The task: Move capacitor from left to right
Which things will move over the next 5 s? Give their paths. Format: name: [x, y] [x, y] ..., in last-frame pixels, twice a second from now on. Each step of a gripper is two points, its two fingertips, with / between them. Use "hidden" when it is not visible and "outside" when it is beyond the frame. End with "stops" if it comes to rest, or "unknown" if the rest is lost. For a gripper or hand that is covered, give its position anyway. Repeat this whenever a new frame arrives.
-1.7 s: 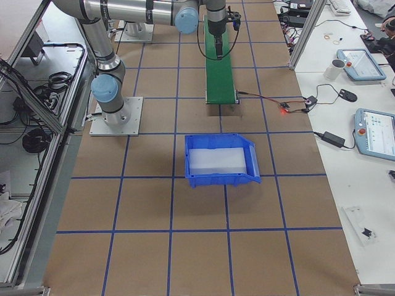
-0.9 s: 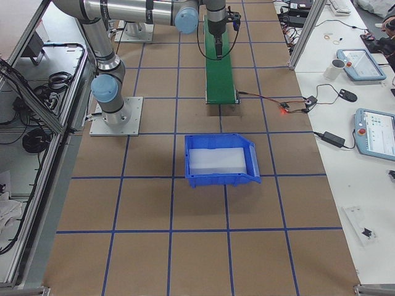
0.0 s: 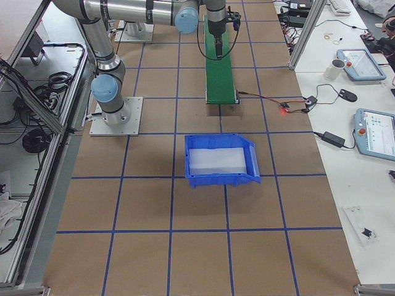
robot's left gripper: outside outside outside outside outside outside outside [212, 6]/[212, 9] [215, 13]/[215, 16] [217, 16]/[217, 18] [217, 16]/[217, 19]

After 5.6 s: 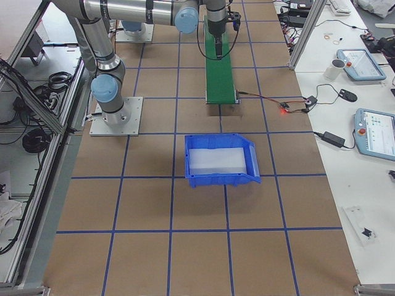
robot's left gripper: [214, 18]/[214, 20] [214, 18]/[214, 21] [215, 11]/[215, 18] outside/[224, 0] outside outside outside stops
robot's right gripper: [219, 47]/[219, 60] [218, 48]/[219, 60] [219, 48]/[219, 60] [218, 48]/[219, 60] [215, 51]/[216, 63] [212, 56]/[213, 68] [215, 56]/[216, 69] [219, 56]/[221, 70] [222, 59]/[224, 73] [221, 61]/[223, 76] [219, 64]/[220, 78]

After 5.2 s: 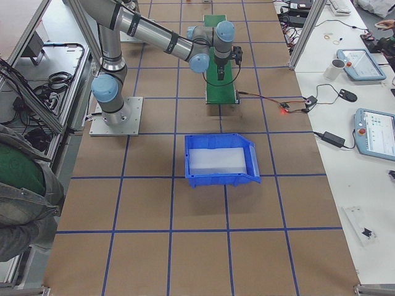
small dark capacitor: hidden hidden hidden hidden [220, 73] [221, 75] [221, 79] [221, 81] [222, 86] [224, 92] [224, 102]
robot's right gripper: [219, 65]/[219, 79] [217, 68]/[217, 82] [217, 68]/[217, 83] [217, 69]/[217, 83] [218, 69]/[217, 84] [218, 70]/[218, 84] [218, 72]/[218, 85] [220, 78]/[220, 86] [222, 80]/[223, 85] [227, 80]/[228, 85] [224, 101]/[225, 106]

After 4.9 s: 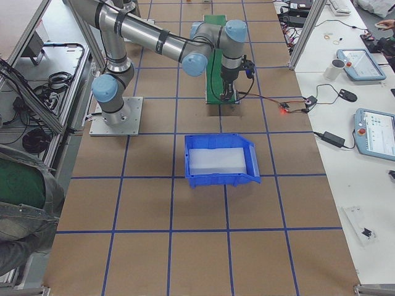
small dark capacitor: [225, 97] [218, 124] [217, 141] [218, 154] [224, 157] [229, 160] stops
robot's right gripper: [225, 96]/[226, 101] [216, 125]/[218, 130] [210, 144]/[211, 150] [215, 153]/[217, 159] [216, 155]/[218, 161] [226, 152]/[229, 160] [228, 142]/[232, 159] [225, 120]/[227, 137] [230, 83]/[231, 98] [229, 59]/[231, 72] [224, 45]/[225, 57]

